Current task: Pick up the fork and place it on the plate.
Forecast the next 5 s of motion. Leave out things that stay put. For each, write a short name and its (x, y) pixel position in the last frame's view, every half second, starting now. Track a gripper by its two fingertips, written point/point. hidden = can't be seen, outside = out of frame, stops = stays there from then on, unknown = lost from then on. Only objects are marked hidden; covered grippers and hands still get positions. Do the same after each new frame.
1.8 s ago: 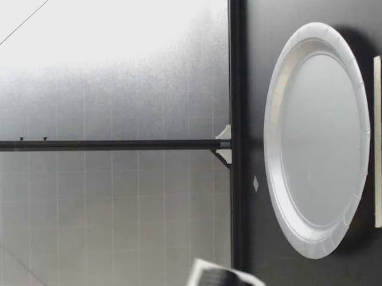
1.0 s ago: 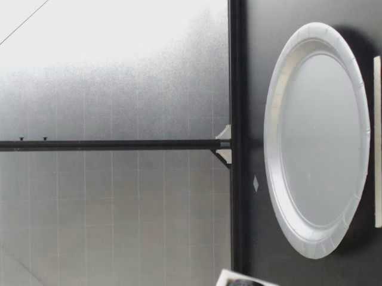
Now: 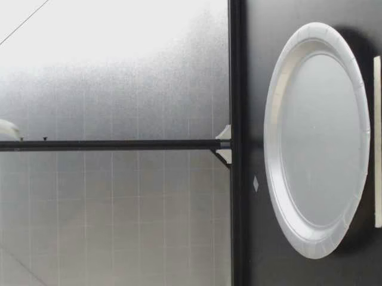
silver fork: (6, 127) hidden (2, 107) (2, 106) (4, 104) hidden hidden (228, 19) (283, 17) (315, 16) (324, 24)
left gripper: outside outside outside outside outside outside (18, 249)/(0, 257) (21, 259)/(1, 267) (32, 263)/(7, 268) (45, 266)/(23, 271) (57, 270)/(38, 275)
right gripper: outside (1, 99)/(0, 83) (1, 97)/(0, 86) (2, 95)/(0, 89) (4, 94)/(0, 91) outside outside outside outside outside outside

